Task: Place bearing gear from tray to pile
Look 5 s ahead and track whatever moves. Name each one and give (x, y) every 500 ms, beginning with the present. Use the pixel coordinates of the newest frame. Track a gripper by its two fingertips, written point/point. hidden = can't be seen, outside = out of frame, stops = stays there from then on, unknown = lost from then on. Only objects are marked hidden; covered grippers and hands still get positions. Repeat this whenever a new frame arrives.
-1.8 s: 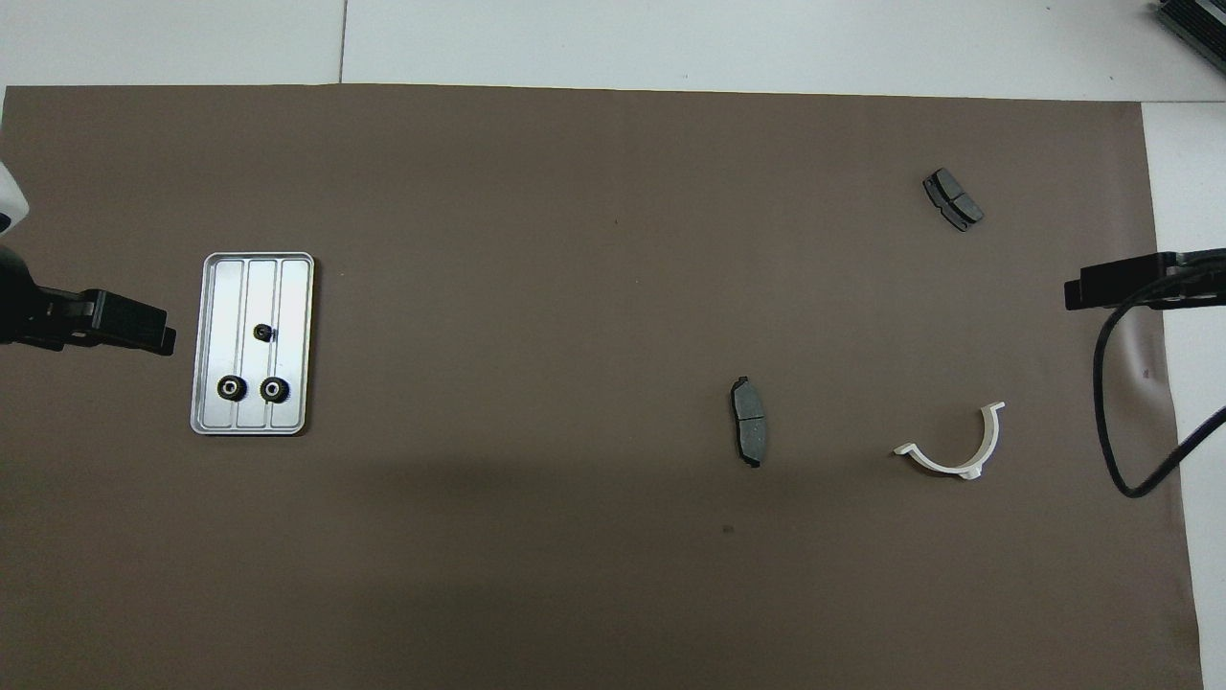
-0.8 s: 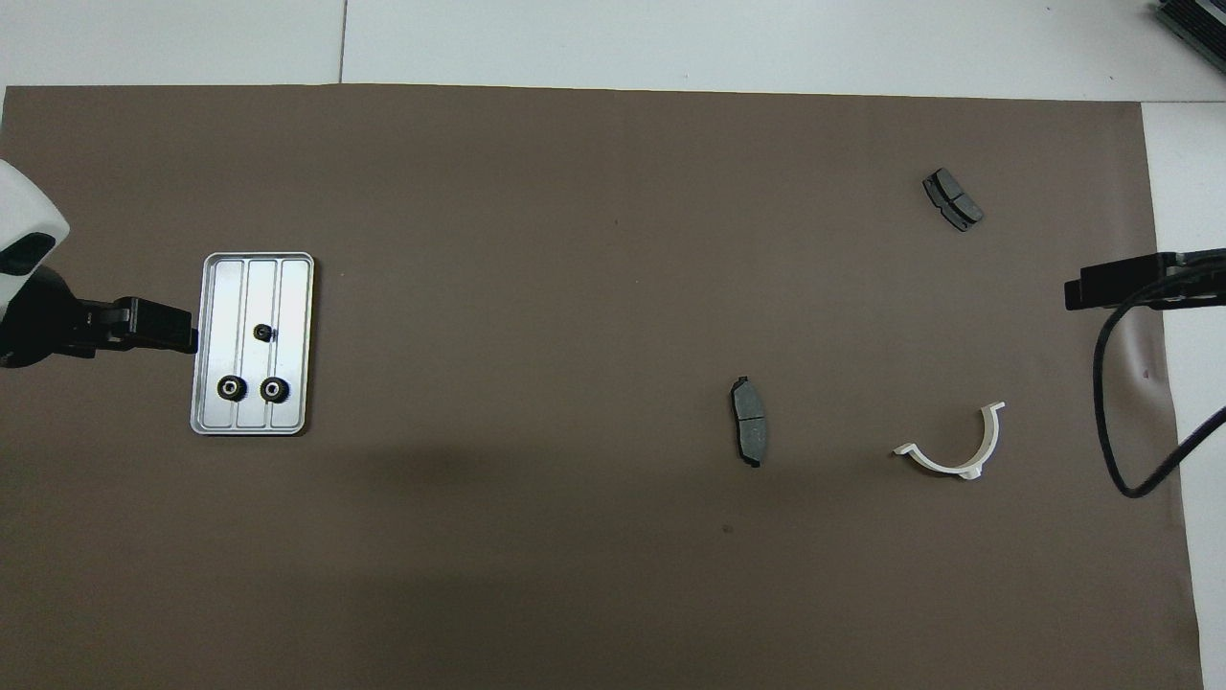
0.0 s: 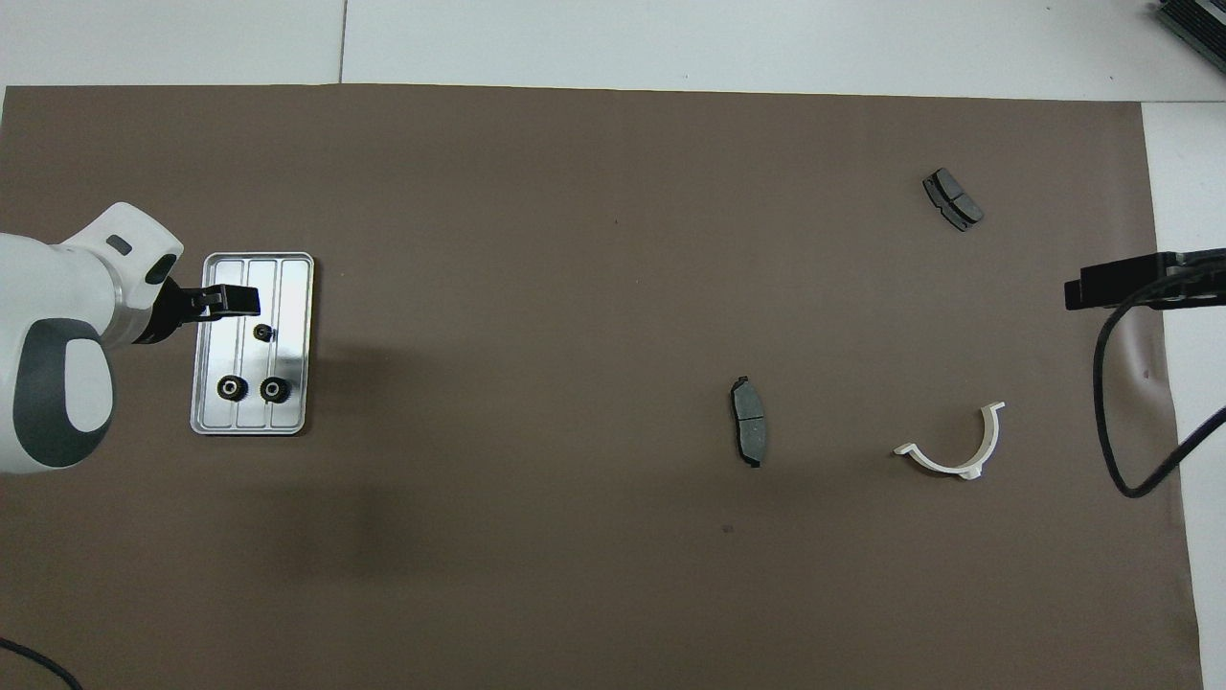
small black bearing gear: (262, 332) (262, 332) (262, 332) (263, 329) (241, 299) (394, 290) (504, 301) (549, 303) stops
robot's left gripper: (248, 303)/(175, 314) (271, 318)/(220, 326) (280, 327)/(241, 333) (272, 327)/(255, 330) (243, 302)/(225, 306) (387, 301)/(369, 309) (519, 324)/(504, 334) (551, 297)/(539, 308) (552, 285)/(531, 304) (464, 243)/(410, 292) (302, 280)/(232, 313)
robot's right gripper: (1183, 289)/(1074, 292) (1183, 289)/(1074, 292) (1183, 289)/(1074, 292) (1183, 289)/(1074, 292) (1183, 289)/(1074, 292) (1184, 289)/(1075, 292) (1200, 311)/(1088, 314) (1195, 327)/(1085, 328) (1183, 325)/(1075, 327) (1175, 326)/(1067, 322) (1012, 287)/(912, 297)

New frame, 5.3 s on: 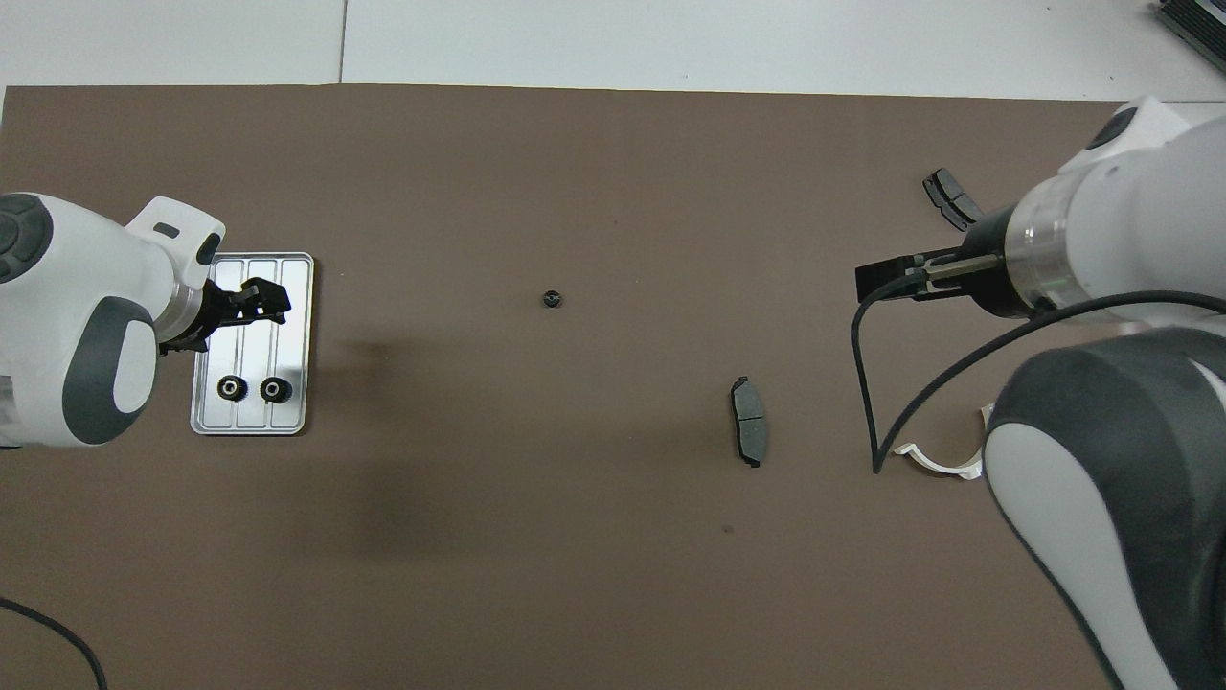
black bearing gear with silver hub: (232, 387) (232, 387) (232, 387) (233, 386) (239, 384) (225, 367) (207, 341) (213, 322) (294, 317) (452, 316) (528, 305)
robot's left gripper: (256, 338)/(184, 363) (252, 365)/(199, 385) (249, 372)/(202, 391) (251, 372)/(211, 387) (252, 373)/(217, 387) (240, 364)/(215, 374) (210, 324)/(183, 334) (216, 311)/(187, 321) (284, 296)/(258, 307) (467, 309)/(444, 324) (530, 287)/(511, 305)
robot's right gripper: (911, 257)/(814, 268) (739, 222)/(656, 230) (620, 251)/(548, 257) (581, 261)/(511, 265) (581, 274)/(515, 279) (582, 290)/(532, 293) (566, 292)/(543, 293) (561, 292)/(545, 294) (647, 235)/(630, 234) (819, 180)/(803, 179) (917, 195)/(900, 192)

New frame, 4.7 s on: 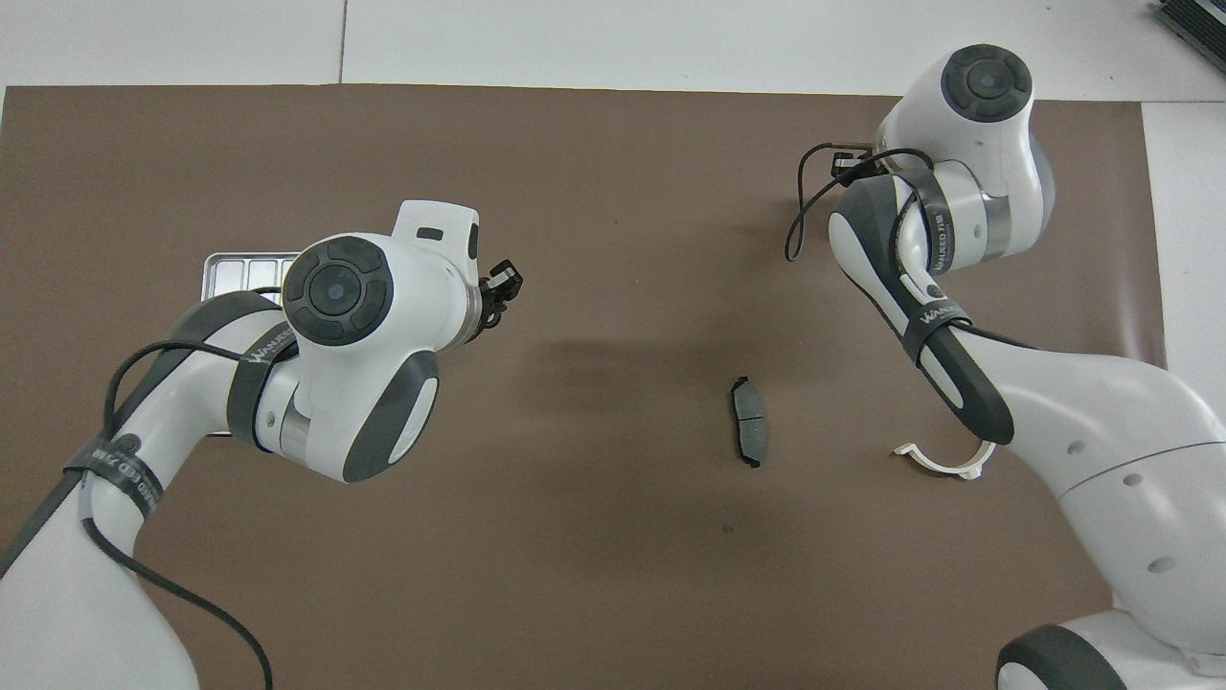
black bearing gear with silver hub: (490, 314) (550, 299) (557, 299) (563, 299) (563, 299) hidden hidden hidden hidden hidden hidden
robot's left gripper: (495, 300)/(473, 317) (553, 287)/(536, 306) (570, 280)/(554, 298) (557, 255)/(515, 304) (388, 238)/(333, 290) (271, 307)/(207, 344) (275, 349)/(237, 372) (288, 364)/(255, 383) (291, 364)/(260, 381) stops
robot's right gripper: (877, 187)/(860, 184) (935, 214)/(918, 211) (965, 245)/(948, 241) (999, 240)/(932, 221) (845, 210)/(776, 202) (679, 233)/(610, 233) (603, 301)/(538, 308) (596, 295)/(542, 304) stops

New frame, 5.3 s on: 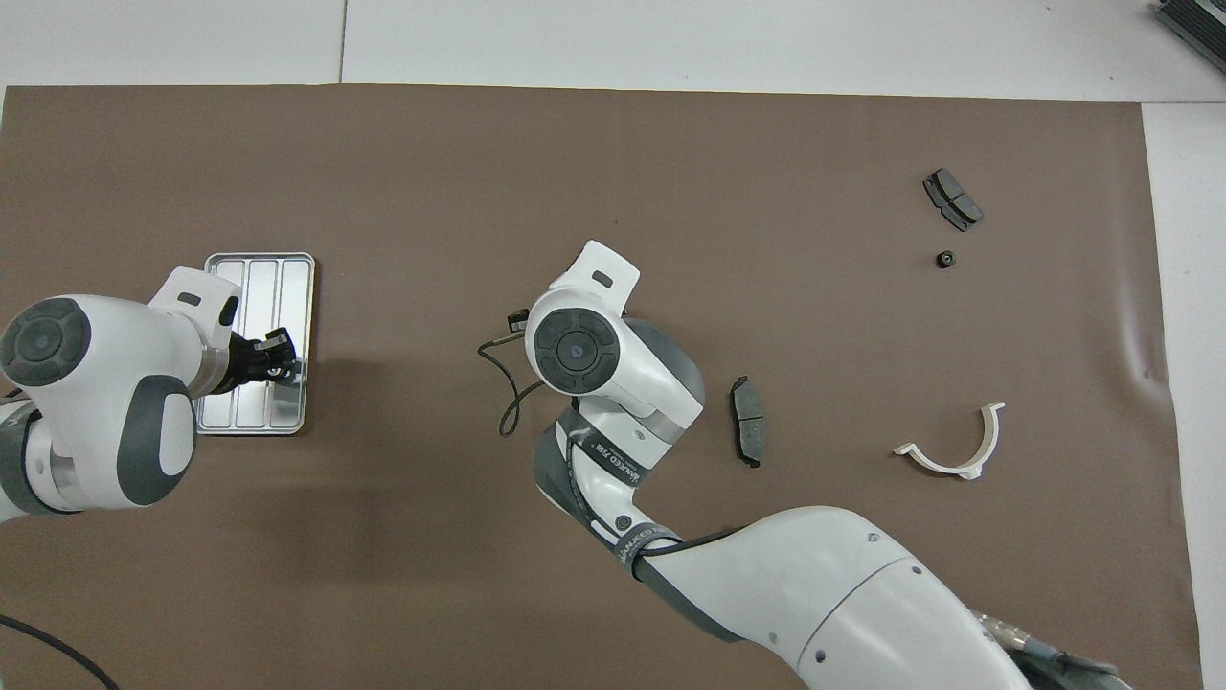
black bearing gear with silver hub: (276, 370) (244, 326) (247, 320) (263, 317) (381, 314) (541, 311) (589, 319) stops
robot's left gripper: (283, 357)/(260, 368) (251, 315)/(224, 326) (256, 310)/(229, 321) (274, 307)/(248, 318) (431, 291)/(407, 307) (546, 294)/(527, 311) (595, 302)/(579, 320) (595, 288)/(561, 328) (467, 252)/(410, 294) (342, 279)/(269, 293) (261, 296)/(180, 294)
robot's right gripper: (588, 299)/(547, 308) (578, 297)/(548, 304) (573, 297)/(551, 302) (582, 286)/(559, 291) (664, 230)/(640, 232) (811, 180)/(788, 180) (869, 163)/(846, 162) (890, 161)/(867, 159) (875, 162)/(811, 162) (699, 199)/(635, 207) (630, 238)/(566, 252)

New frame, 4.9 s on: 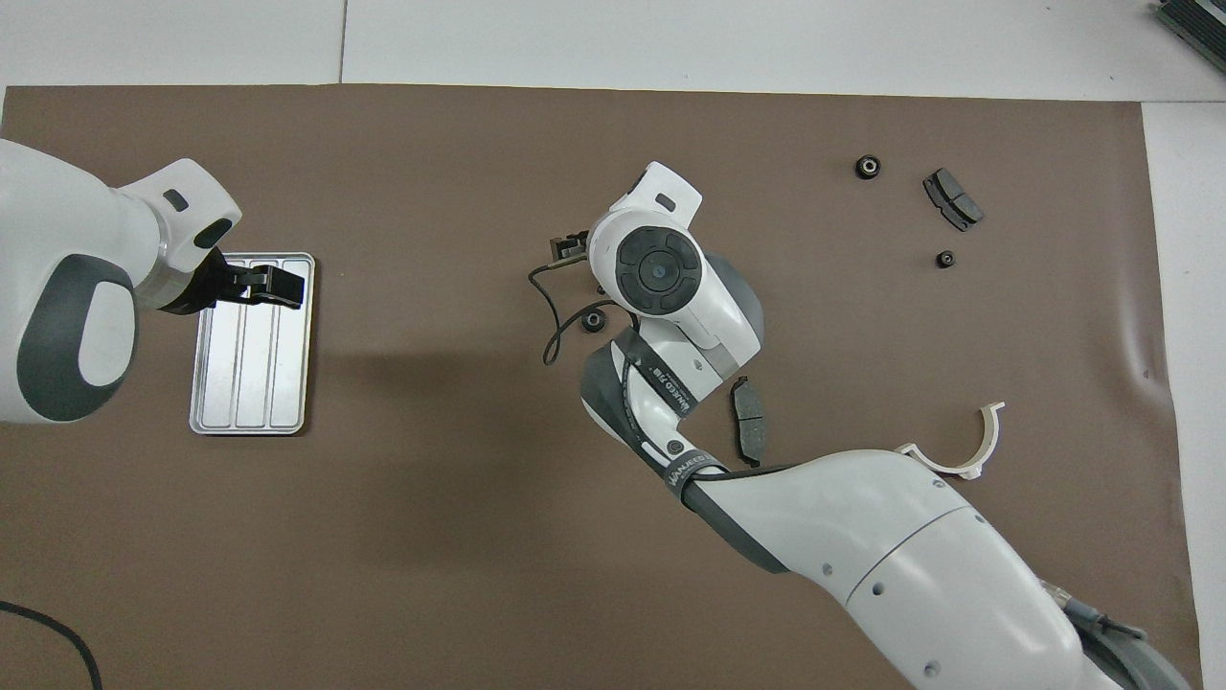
black bearing gear with silver hub: (594, 320) hidden hidden hidden hidden hidden hidden hidden hidden (810, 222) (829, 227)
robot's left gripper: (283, 297)/(204, 296) (221, 284)/(132, 284) (183, 294)/(86, 293) (182, 321)/(83, 319) (169, 323)/(70, 323) stops
robot's right gripper: (638, 229)/(574, 242) (630, 270)/(571, 284) (624, 289)/(578, 300) (623, 291)/(579, 301) (621, 293)/(580, 300) (615, 299)/(576, 303) (609, 308)/(576, 311) (601, 314)/(577, 316) (632, 277)/(607, 278) (774, 221)/(749, 220) (851, 218)/(826, 216)

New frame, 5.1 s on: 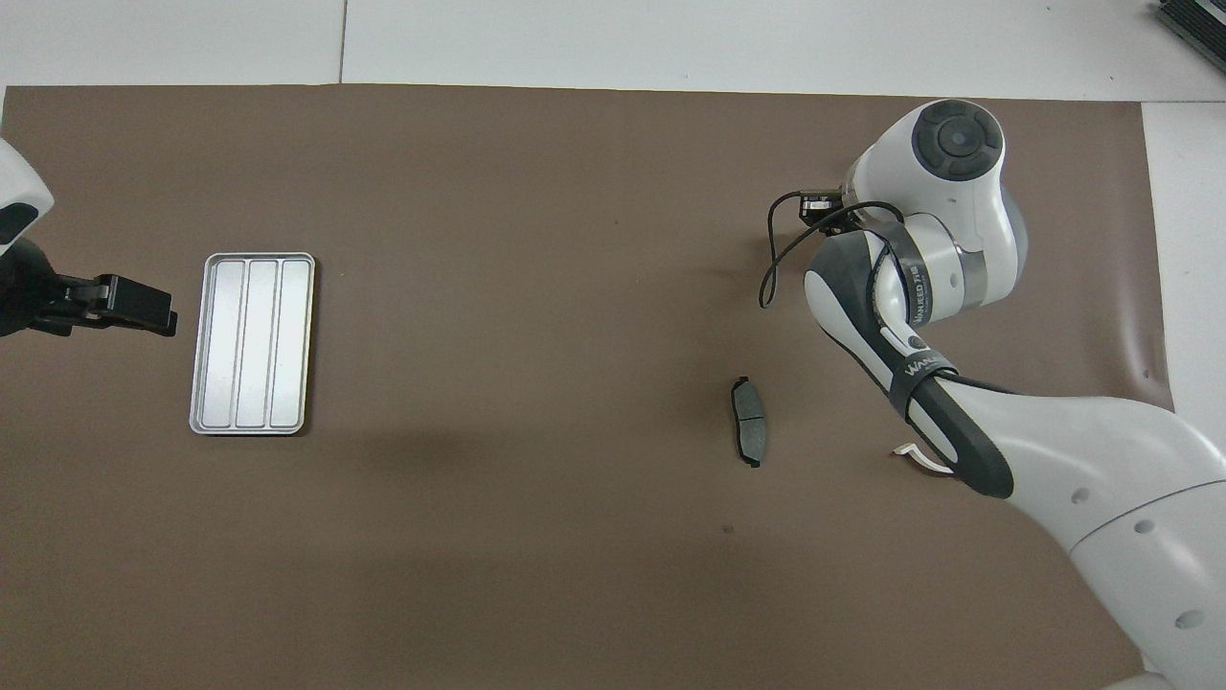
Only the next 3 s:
robot's right gripper: (850, 222)/(825, 220) (884, 226)/(816, 221) (939, 220)/(855, 210) (1089, 249)/(984, 242) (1175, 271)/(1068, 254) (1134, 307)/(1030, 294) (1098, 317)/(995, 307)

